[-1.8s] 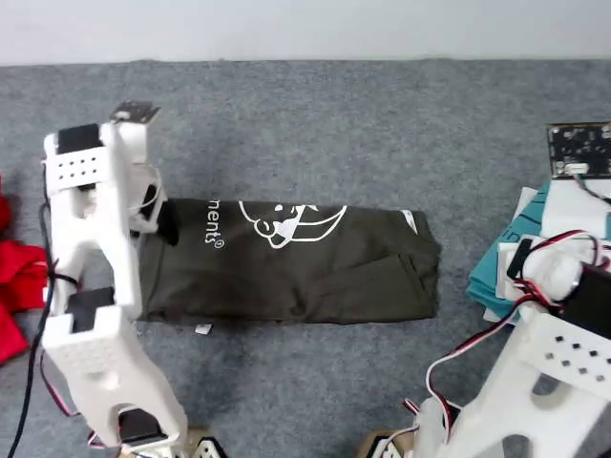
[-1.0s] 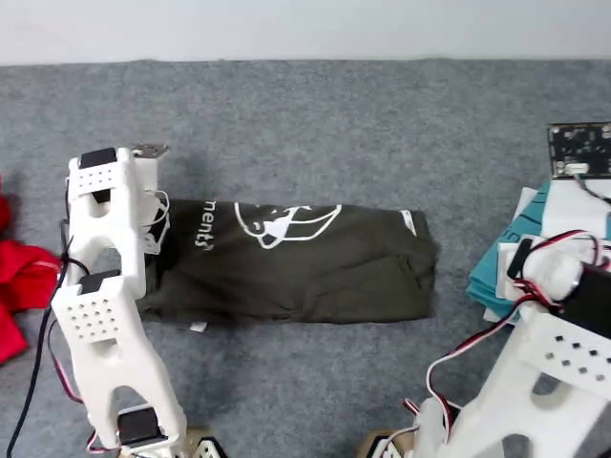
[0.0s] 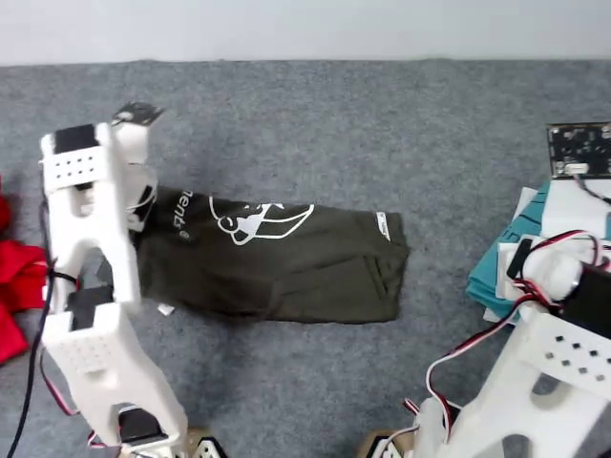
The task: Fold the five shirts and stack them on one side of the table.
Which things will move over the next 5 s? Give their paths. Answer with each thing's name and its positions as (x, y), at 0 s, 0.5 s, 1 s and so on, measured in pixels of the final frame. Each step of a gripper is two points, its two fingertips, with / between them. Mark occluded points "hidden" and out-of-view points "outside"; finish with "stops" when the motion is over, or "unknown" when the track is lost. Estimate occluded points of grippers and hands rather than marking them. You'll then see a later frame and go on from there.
dark olive printed shirt: (260, 259) (298, 261) (331, 263) (334, 264) (335, 264) (335, 264) (336, 265) (337, 267) (338, 268) (338, 268) (337, 273)
left gripper: (136, 237)/(127, 239) (236, 230)/(227, 227) (349, 252)/(343, 245) (376, 260)/(365, 248) (329, 248)/(302, 230) (348, 288)/(323, 266) (352, 295)/(332, 276) (353, 294)/(339, 280) (354, 293)/(345, 283) (341, 303)/(326, 286) (326, 325)/(310, 306)
right gripper: (517, 288)/(533, 290) (517, 288)/(533, 290) (517, 288)/(533, 290) (511, 292)/(526, 294) (507, 301)/(522, 303) stops

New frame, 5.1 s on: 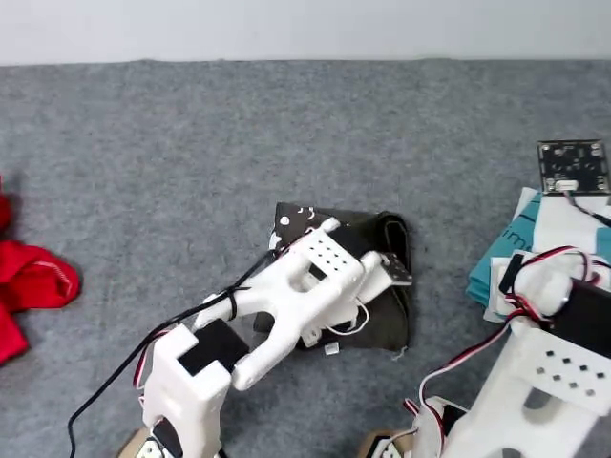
dark olive printed shirt: (336, 276) (335, 276) (331, 278) (330, 278) (329, 278) (332, 275) (334, 273) (331, 269) (327, 264) stops
left gripper: (323, 333)/(307, 316) (295, 288)/(274, 272) (263, 331)/(244, 317) (248, 290)/(225, 279) (180, 269)/(159, 264) (164, 264)/(143, 260) stops
right gripper: (507, 301)/(522, 303) (507, 300)/(522, 303) (508, 300)/(523, 302) (471, 282)/(490, 278) (386, 251)/(407, 239) (374, 238)/(390, 227) (368, 230)/(380, 222) (312, 230)/(326, 220) (298, 235)/(311, 227) (321, 243)/(344, 233) (344, 251)/(377, 240)

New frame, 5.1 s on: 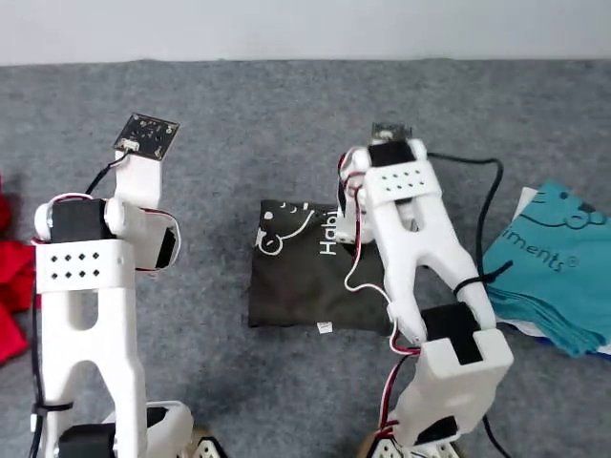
dark olive printed shirt: (327, 265) (326, 264) (323, 262) (340, 249) (349, 234) (351, 227) (351, 226) (351, 226) (360, 223) (402, 217) (444, 211)
right gripper: (348, 253)/(384, 241) (352, 263)/(381, 260) (361, 265)/(376, 265) (381, 241)/(388, 233) (385, 224)/(394, 209) (373, 213)/(393, 204) (356, 206)/(385, 212) (342, 207)/(373, 222) (353, 216)/(370, 226) (392, 210)/(407, 218) (431, 205)/(444, 210)

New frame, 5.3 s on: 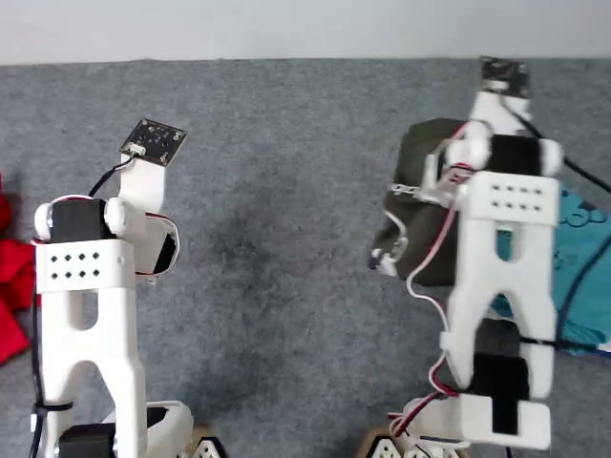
dark olive printed shirt: (470, 207) (522, 211) (567, 224) (579, 265) (576, 266) (568, 266) stops
left gripper: (165, 270)/(144, 263) (165, 270)/(144, 263) (165, 270)/(144, 263) (165, 270)/(144, 263) (165, 270)/(144, 263) (165, 270)/(144, 263) (165, 270)/(144, 263) (165, 270)/(144, 263) (116, 264)/(92, 260) (73, 285)/(39, 283) (84, 292)/(44, 290)
right gripper: (454, 202)/(466, 205) (517, 209)/(528, 214) (575, 225)/(585, 231) (596, 261)/(605, 267) (551, 238)/(575, 246) (498, 252)/(524, 259) (525, 240)/(546, 247) (525, 235)/(546, 241) (493, 245)/(516, 248) (484, 272)/(507, 276) (478, 285)/(501, 288)

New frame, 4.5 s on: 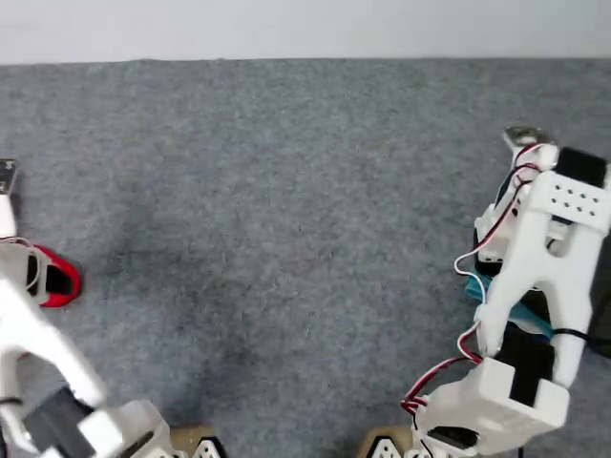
red shirt: (13, 279) (13, 279) (13, 270) (98, 264) (285, 268) (285, 265) (285, 265) (285, 266) (285, 266) (274, 265) (256, 265)
left gripper: (73, 285)/(39, 283) (84, 292)/(44, 290) (79, 274)/(68, 274) (156, 215)/(144, 213) (270, 240)/(261, 233) (299, 302)/(277, 282) (303, 347)/(286, 322) (313, 359)/(295, 331) (313, 351)/(302, 334) (256, 328)/(248, 321) (165, 305)/(156, 302)
right gripper: (484, 272)/(507, 276) (478, 285)/(501, 288) (476, 294)/(499, 297) (475, 302)/(497, 305) (475, 302)/(497, 305) (472, 306)/(495, 309) (469, 311)/(492, 314) (470, 308)/(493, 311) (471, 306)/(494, 309) (448, 296)/(472, 296) (411, 281)/(435, 276)

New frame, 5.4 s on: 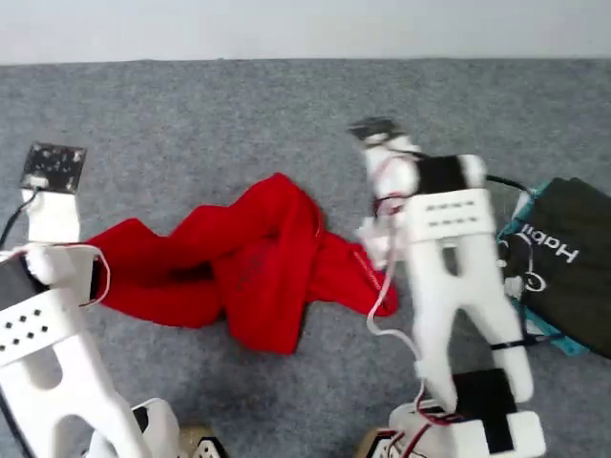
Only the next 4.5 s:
left gripper: (93, 286)/(82, 286) (92, 289)/(81, 289) (90, 292)/(80, 292) (90, 294)/(79, 294) (90, 295)/(80, 295) (92, 297)/(81, 297) (96, 301)/(86, 301) (96, 300)/(86, 300) (95, 299)/(85, 299) (92, 295)/(82, 295)
right gripper: (381, 268)/(406, 260) (347, 252)/(371, 242) (313, 236)/(335, 224) (295, 222)/(314, 211) (299, 210)/(312, 203) (299, 204)/(308, 199) (284, 216)/(293, 210) (288, 206)/(297, 200) (296, 180)/(306, 174) (309, 244)/(318, 236)

